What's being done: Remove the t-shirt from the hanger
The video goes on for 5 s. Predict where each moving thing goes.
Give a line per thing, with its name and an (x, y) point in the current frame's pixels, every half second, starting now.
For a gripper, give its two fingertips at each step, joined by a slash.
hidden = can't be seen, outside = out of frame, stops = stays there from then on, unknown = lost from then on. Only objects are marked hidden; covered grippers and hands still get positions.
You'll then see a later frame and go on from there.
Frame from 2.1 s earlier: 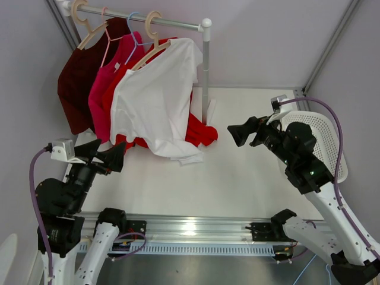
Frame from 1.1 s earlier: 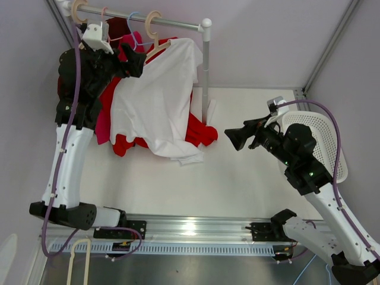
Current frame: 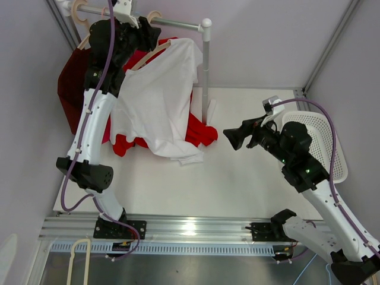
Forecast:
white t-shirt: (158, 100) (158, 100) (159, 100) (159, 101) (157, 106) (168, 125) (169, 134) (170, 135) (174, 139) (179, 141) (186, 141)
beige plastic hanger: (154, 56) (154, 56) (153, 55) (149, 56) (140, 60) hidden hidden (166, 107) (168, 99) (158, 105) (120, 144)
red t-shirt: (156, 105) (156, 105) (156, 105) (156, 105) (158, 106) (163, 112) (160, 112) (158, 110) (157, 108) (157, 106) (155, 104)
robot's left gripper: (149, 26)/(160, 29) (153, 29)/(157, 30) (158, 39)/(158, 39) (156, 32)/(156, 32) (137, 42)/(137, 42) (132, 59)/(132, 59) (140, 68)/(140, 68) (146, 71)/(146, 71) (153, 65)/(153, 65) (160, 71)/(160, 71) (121, 116)/(121, 116)
robot's right gripper: (224, 130)/(242, 121) (223, 130)/(241, 122) (222, 130)/(240, 122) (222, 130)/(240, 122) (221, 129)/(239, 122) (187, 156)/(201, 138) (168, 162)/(181, 140) (175, 144)/(175, 144) (192, 165)/(192, 165) (187, 172)/(187, 172) (210, 134)/(210, 134)

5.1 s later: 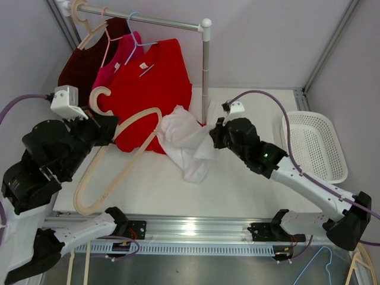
white t-shirt: (186, 141) (244, 135) (311, 131) (315, 134) (313, 138) (313, 143) stops
beige plastic hanger: (115, 150) (128, 125) (141, 98) (146, 89) (152, 83) (160, 77) (173, 68) (185, 71) (189, 69) stops
robot's left gripper: (119, 116)/(119, 116) (138, 98)/(138, 98) (137, 65)/(137, 65) (144, 60)/(144, 60) (147, 58)/(147, 58) (162, 49)/(162, 49) (175, 39)/(175, 39) (193, 47)/(193, 47) (162, 43)/(186, 49) (118, 26)/(140, 30) (123, 39)/(140, 41)
robot's right gripper: (211, 132)/(211, 132) (334, 10)/(334, 10) outside (363, 76)/(363, 76) (353, 66)/(369, 83) (339, 61)/(358, 78) (330, 65)/(350, 81) (329, 66)/(350, 81) (325, 66)/(346, 81) (319, 65)/(340, 80) (316, 65)/(338, 79)

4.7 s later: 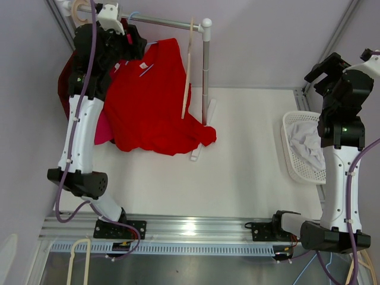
red t-shirt: (155, 105) (155, 105) (155, 104) (154, 104) (155, 103) (157, 104) (162, 122) (163, 132) (165, 138) (169, 148) (171, 155)
blue wire hanger: (139, 53) (139, 53) (138, 53) (138, 53) (135, 50) (132, 50) (136, 71) (138, 81) (140, 85) (144, 88) (146, 88)
robot's left gripper: (127, 38)/(145, 41) (128, 37)/(141, 39) (132, 39)/(141, 40) (139, 42)/(139, 42) (137, 40)/(137, 40) (127, 33)/(127, 33) (127, 58)/(127, 58) (125, 71)/(125, 71) (125, 77)/(125, 77) (134, 76)/(134, 76) (139, 73)/(139, 73)
robot's right gripper: (317, 65)/(338, 80) (316, 65)/(338, 79) (316, 65)/(337, 79) (313, 67)/(335, 80) (311, 67)/(333, 80) (289, 68)/(311, 77) (202, 116)/(221, 105) (158, 171)/(173, 150) (145, 161)/(150, 155) (152, 175)/(152, 175) (162, 197)/(162, 197)

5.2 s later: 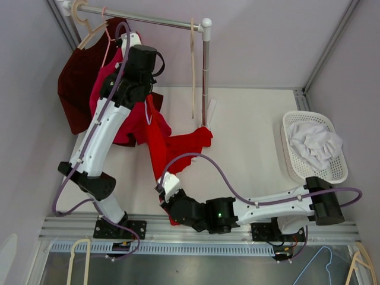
red t-shirt: (172, 154) (173, 157) (172, 158) (175, 158) (216, 143) (300, 87) (302, 113) (303, 141) (306, 143) (306, 145) (309, 148)
blue wire hanger: (145, 88) (107, 121) (104, 117) (112, 103) (116, 92) (121, 80) (122, 74) (123, 69) (131, 71) (137, 65) (147, 60)
robot's left gripper: (140, 77)/(140, 77) (105, 97)/(105, 97) (104, 93)/(104, 93) (104, 76)/(104, 76) (113, 63)/(113, 63) (119, 52)/(119, 52) (125, 44)/(125, 44) (123, 39)/(123, 39) (134, 48)/(134, 48) (140, 43)/(140, 43) (146, 37)/(146, 37)
robot's right gripper: (162, 194)/(162, 194) (173, 157)/(175, 157) (156, 163)/(172, 153) (172, 166)/(172, 166) (225, 120)/(226, 120) (317, 64)/(318, 65) (331, 114)/(332, 115) (317, 138)/(318, 139) (325, 141)/(325, 142) (324, 123)/(338, 137) (324, 101)/(343, 117)

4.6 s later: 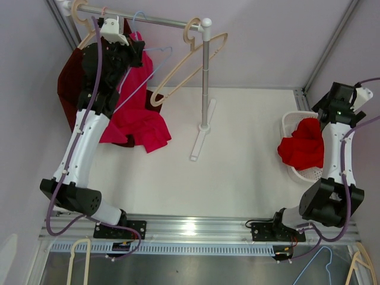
blue wire hanger: (140, 63) (149, 59) (158, 59) (167, 64) (175, 63) (172, 65) (177, 64) (178, 64) (175, 64) stops
pink t-shirt: (124, 97) (124, 97) (124, 97) (124, 97) (124, 97) (124, 97) (124, 97) (125, 97) (131, 97) (135, 96) (136, 93)
pink wire hanger: (112, 49) (112, 49) (112, 49) (112, 49) (112, 49) (112, 49) (112, 49) (112, 49) (114, 49) (118, 47) (120, 45)
robot's left gripper: (143, 42)/(143, 42) (150, 33)/(150, 33) (168, 36)/(168, 36) (174, 43)/(177, 44) (148, 28)/(164, 32) (89, 22)/(114, 19) (98, 41)/(121, 36) (103, 40)/(113, 37) (109, 41)/(112, 40) (115, 37)/(115, 37) (122, 37)/(122, 37)
robot's right gripper: (325, 111)/(342, 127) (317, 101)/(337, 117) (298, 100)/(319, 113) (295, 99)/(316, 111) (290, 98)/(311, 110) (287, 90)/(308, 101) (283, 90)/(304, 101) (276, 87)/(297, 97) (275, 87)/(296, 97) (275, 87)/(296, 97) (271, 88)/(292, 98)

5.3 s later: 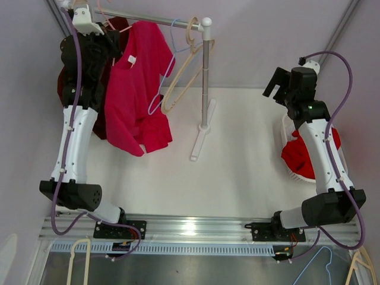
pink t-shirt: (138, 90) (142, 114) (148, 142) (150, 149) (152, 152) (155, 157) (158, 164) (159, 160) (160, 159) (162, 157) (176, 177)
pink wire hanger: (121, 44) hidden hidden hidden hidden hidden (148, 116) (134, 126) (114, 139) (94, 152) (96, 149)
robot's left gripper: (118, 31)/(118, 31) (116, 43)/(116, 43) (105, 80)/(105, 80) (111, 90)/(111, 90) (112, 92)/(112, 92) (119, 91)/(119, 91) (133, 89)/(133, 89) (120, 101)/(120, 101) (98, 139)/(98, 139) (80, 135)/(80, 135) (84, 127)/(84, 127)
robot's right gripper: (268, 89)/(290, 98) (234, 96)/(257, 97) (179, 153)/(194, 135) (149, 176)/(162, 155) (146, 173)/(152, 164) (153, 181)/(153, 181) (165, 204)/(165, 204) (167, 182)/(167, 182) (156, 160)/(172, 150) (149, 165)/(164, 154) (171, 185)/(172, 184)

